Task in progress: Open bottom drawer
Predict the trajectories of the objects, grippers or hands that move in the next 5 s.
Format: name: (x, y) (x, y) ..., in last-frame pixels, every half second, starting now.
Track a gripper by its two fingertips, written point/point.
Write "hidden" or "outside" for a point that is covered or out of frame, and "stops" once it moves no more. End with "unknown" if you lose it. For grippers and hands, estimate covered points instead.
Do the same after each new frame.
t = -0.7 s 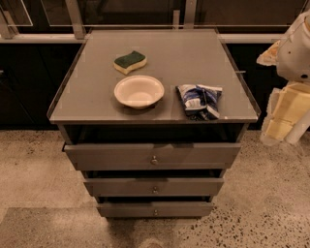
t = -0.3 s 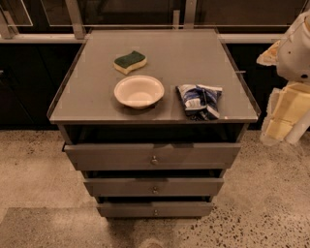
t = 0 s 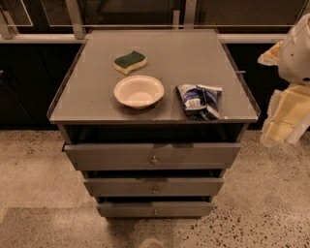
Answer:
robot gripper with yellow fingers: (258, 61)/(265, 145) (247, 99)/(252, 187) (227, 145)/(224, 225) (208, 186)/(200, 246) (204, 196)/(199, 246) (203, 207)/(194, 246) (199, 217)/(189, 246) (198, 222)/(184, 246) (201, 213)/(180, 245) (202, 206)/(178, 239) (203, 206)/(178, 237)

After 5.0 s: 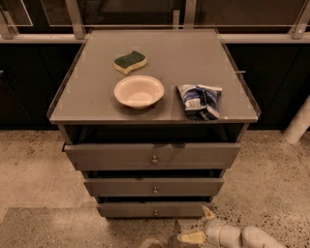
gray drawer with metal knob: (155, 192) (155, 192) (155, 192) (155, 192) (155, 192) (155, 192) (155, 193) (155, 196) (155, 201) (155, 206) (155, 215)
robot gripper with yellow fingers: (203, 206)/(178, 237) (199, 202)/(173, 233) (195, 197)/(170, 226) (193, 193)/(168, 218) (191, 193)/(167, 216) (189, 194)/(166, 217) (187, 196)/(166, 222) (186, 199)/(166, 226) (186, 203)/(168, 231) (187, 209)/(168, 238) (184, 216)/(167, 242)

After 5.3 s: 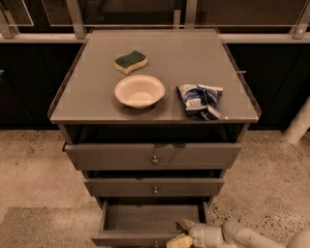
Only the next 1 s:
gray drawer with metal knob: (155, 220) (155, 223) (155, 227)
robot gripper with yellow fingers: (183, 220)/(167, 246) (177, 226)/(165, 246) (176, 230)/(164, 246)

